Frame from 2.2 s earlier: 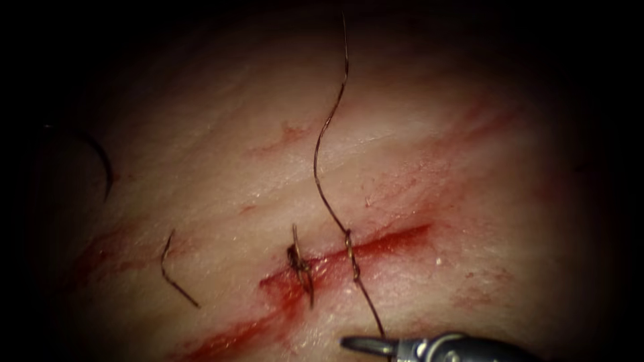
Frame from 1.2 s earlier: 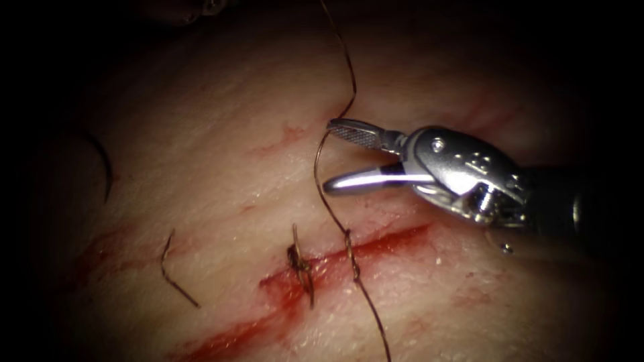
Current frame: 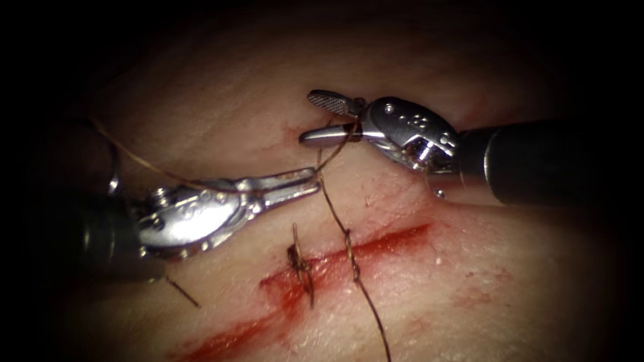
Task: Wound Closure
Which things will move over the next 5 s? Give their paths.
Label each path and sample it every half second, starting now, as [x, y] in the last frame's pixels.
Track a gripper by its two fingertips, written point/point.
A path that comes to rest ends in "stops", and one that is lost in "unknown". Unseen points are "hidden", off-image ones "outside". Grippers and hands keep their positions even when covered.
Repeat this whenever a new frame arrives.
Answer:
curved suture needle: [104, 148] [109, 149] [110, 149] [112, 151] [112, 151] [112, 151] [112, 151] [112, 151] [112, 151] [112, 151] [126, 150]
brown suture thread: [282, 176] [278, 176] [272, 181] [270, 197] [268, 205] [262, 211] [258, 211] [256, 211] [250, 208] [244, 204] [246, 201]
left gripper: [316, 172]/[320, 186] [323, 182]/[326, 194] [316, 188]/[319, 200] [316, 202]/[319, 213] [325, 221]/[328, 233] [323, 220]/[326, 232] [321, 220]/[324, 232] [319, 221]/[322, 233] [313, 224]/[315, 236] [302, 250]/[304, 262] outside
right gripper: [308, 96]/[300, 138] [300, 110]/[302, 158] [312, 136]/[337, 188] [343, 204]/[386, 252] [343, 296]/[393, 320] [337, 341]/[391, 361] [349, 361]/[406, 361] [353, 361]/[399, 361] [365, 344]/[375, 345] [364, 256]/[374, 264] [354, 225]/[363, 235]

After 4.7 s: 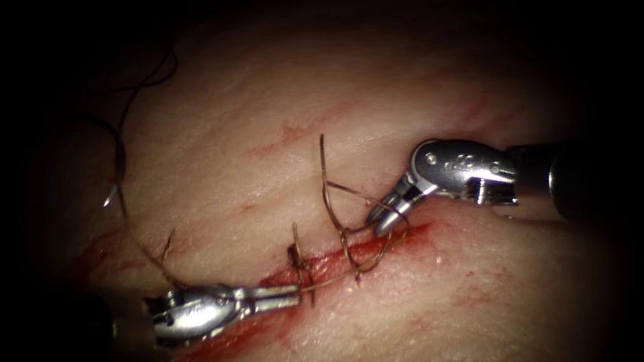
curved suture needle: [112, 151] [135, 149] [141, 148] [141, 148] [155, 153] [157, 157] [159, 158] [156, 152] [134, 142] [124, 138] [127, 137]
brown suture thread: [245, 209] [247, 196] [252, 181] [257, 173] [277, 175] [277, 195] [280, 205] [268, 188] [303, 208] [319, 218] [310, 188]
left gripper: [299, 289]/[301, 301] outside outside outside outside outside outside outside [420, 333]/[421, 360] [448, 277]/[449, 305] [478, 179]/[480, 207]
right gripper: [368, 222]/[378, 234] [344, 226]/[353, 235] [367, 136]/[371, 146] [364, 117]/[363, 127] [356, 117]/[355, 127] [359, 116]/[358, 125] [369, 101]/[368, 110] [394, 85]/[392, 107] outside outside [419, 133]/[413, 177]

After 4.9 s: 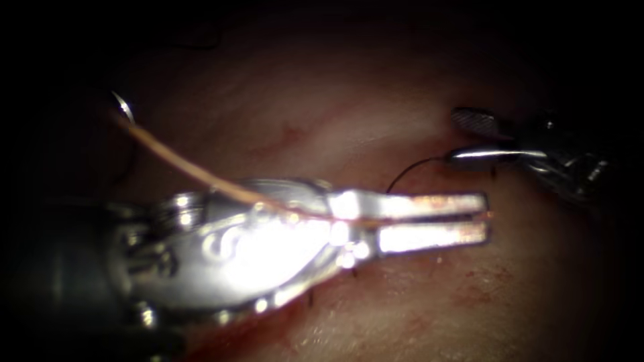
brown suture thread: [302, 201] [340, 135] [337, 133] [312, 151] [344, 146] [377, 136] [342, 143] [311, 148] [281, 162] stops
left gripper: [486, 203]/[488, 232] [446, 82]/[448, 104] [416, 74]/[418, 95] [383, 118]/[384, 140] [419, 102]/[421, 122] [449, 74]/[451, 92] [410, 130]/[410, 142] [385, 165]/[385, 177] [362, 213]/[361, 224] [367, 236]/[366, 248] [371, 240]/[370, 252]
right gripper: [452, 115]/[446, 157] [288, 206]/[282, 256] [323, 209]/[315, 262] [372, 163]/[368, 211] [338, 173]/[332, 222] [306, 190]/[299, 246] [329, 223]/[320, 283] [363, 195]/[347, 250] [382, 172]/[363, 210] [407, 178]/[389, 199] [408, 179]/[392, 193]

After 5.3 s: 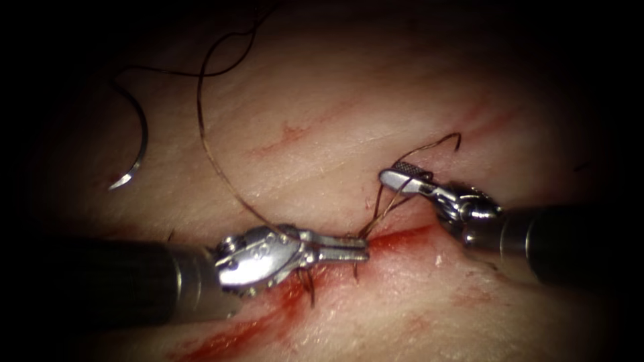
curved suture needle: [138, 136] [138, 136] [138, 136] [135, 138] [135, 142] [175, 133] [177, 135] [175, 133] stops
brown suture thread: [276, 163] [274, 163] [267, 163] [278, 153] [307, 171] [334, 171] [348, 196] [348, 193] [349, 189] [349, 186] [347, 195]
left gripper: [368, 244]/[367, 256] [363, 245]/[363, 257] [358, 235]/[358, 247] [337, 157]/[338, 169] [340, 81]/[341, 92] [343, 60]/[344, 70] [346, 48]/[347, 58] [348, 36]/[349, 45] [350, 23]/[351, 32] [352, 10]/[353, 18] [346, 16]/[347, 24]
right gripper: [394, 164]/[380, 176] [372, 162]/[354, 172] [369, 167]/[359, 175] [352, 206]/[346, 215] [303, 276]/[298, 285] [355, 313]/[351, 324] [382, 358]/[384, 361] [380, 359]/[383, 361] [378, 361]/[381, 361] [376, 361]/[379, 361] [376, 347]/[382, 361]

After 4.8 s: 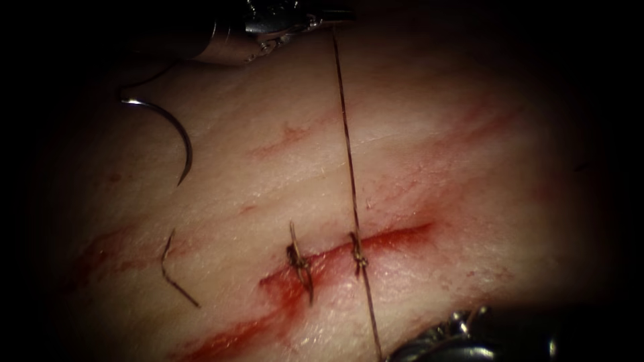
curved suture needle: [171, 129] [171, 132] [148, 141] [145, 138] stops
brown suture thread: [349, 186] [343, 209] [338, 206] [336, 201] [335, 201] [330, 201] [331, 201] [335, 191] [334, 192] [331, 197] [323, 201]
left gripper: [353, 11]/[354, 19] [336, 23]/[337, 32] [317, 6]/[319, 15] [313, 1]/[315, 10] [313, 4]/[315, 14] [317, 1]/[319, 9] [319, 0]/[321, 9] [320, 0]/[322, 8] [310, 0]/[312, 6] [302, 0]/[304, 5] [304, 0]/[306, 5]
right gripper: [374, 361]/[377, 361] [379, 325]/[388, 361] [455, 206]/[458, 269] [372, 194]/[377, 250] [314, 200]/[314, 256] [291, 210]/[293, 261] [293, 213]/[294, 263] [298, 216]/[300, 250] [299, 213]/[301, 254] [295, 214]/[297, 264] [285, 217]/[288, 267]

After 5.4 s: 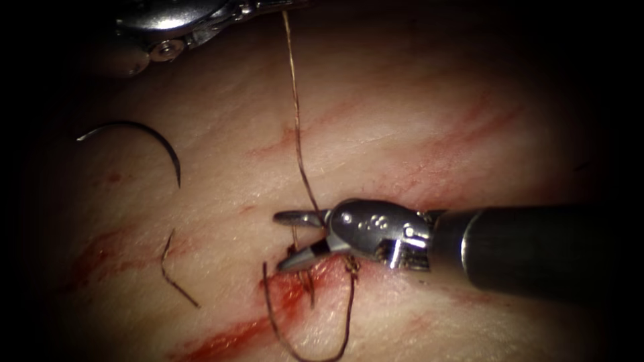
curved suture needle: [142, 138] [140, 143] [137, 149] [143, 146] [165, 129] stops
brown suture thread: [314, 204] [316, 201] [319, 198] [340, 193] [384, 185] [356, 177] [332, 169] [314, 161] stops
left gripper: [307, 0]/[309, 5] outside outside outside [456, 2]/[459, 13] [358, 0]/[365, 61] [314, 43]/[317, 125] [288, 98]/[287, 190] [245, 174]/[232, 260] [269, 266]/[244, 335] [291, 318]/[252, 361]
right gripper: [274, 217]/[278, 268] [334, 207]/[338, 258] [394, 196]/[398, 247] [449, 193]/[453, 244] [439, 209]/[439, 260] [418, 229]/[419, 279] [423, 225]/[424, 276] [434, 214]/[435, 267] [468, 179]/[469, 237] [465, 196]/[467, 256] [457, 203]/[460, 262]

